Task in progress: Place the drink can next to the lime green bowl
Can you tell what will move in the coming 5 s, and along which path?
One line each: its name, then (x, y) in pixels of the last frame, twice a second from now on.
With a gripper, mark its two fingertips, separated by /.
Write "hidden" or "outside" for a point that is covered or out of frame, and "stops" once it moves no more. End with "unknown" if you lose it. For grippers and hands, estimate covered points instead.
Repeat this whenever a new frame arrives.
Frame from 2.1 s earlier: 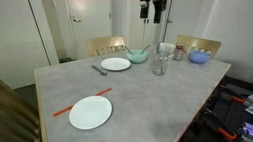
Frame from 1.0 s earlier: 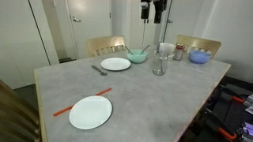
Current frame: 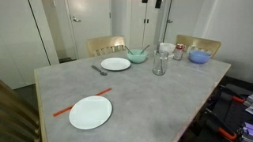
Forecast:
gripper: (157, 8)/(145, 3) (158, 5)/(149, 1) (165, 6)/(159, 3) (169, 11)/(164, 9) (175, 18)/(169, 18) (177, 20)/(172, 20) (179, 29)/(176, 30) (181, 36)/(177, 38) (183, 38)/(178, 39) (184, 43)/(179, 43) (182, 45)/(177, 45)

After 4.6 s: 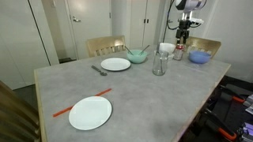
silver and red drink can: (179, 52) (179, 52) (179, 52) (179, 52) (179, 51) (178, 46) (174, 38) (168, 38) (162, 41) (157, 44) (154, 48)
gripper: (184, 44)/(179, 44) (181, 45)/(176, 45) (181, 46)/(176, 47) (182, 48)/(177, 48) (182, 47)/(178, 48) (181, 41)/(177, 42) (177, 32)/(172, 33) (170, 31)/(166, 32) (164, 34)/(159, 36) (159, 38)/(153, 39) (157, 41)/(150, 43)

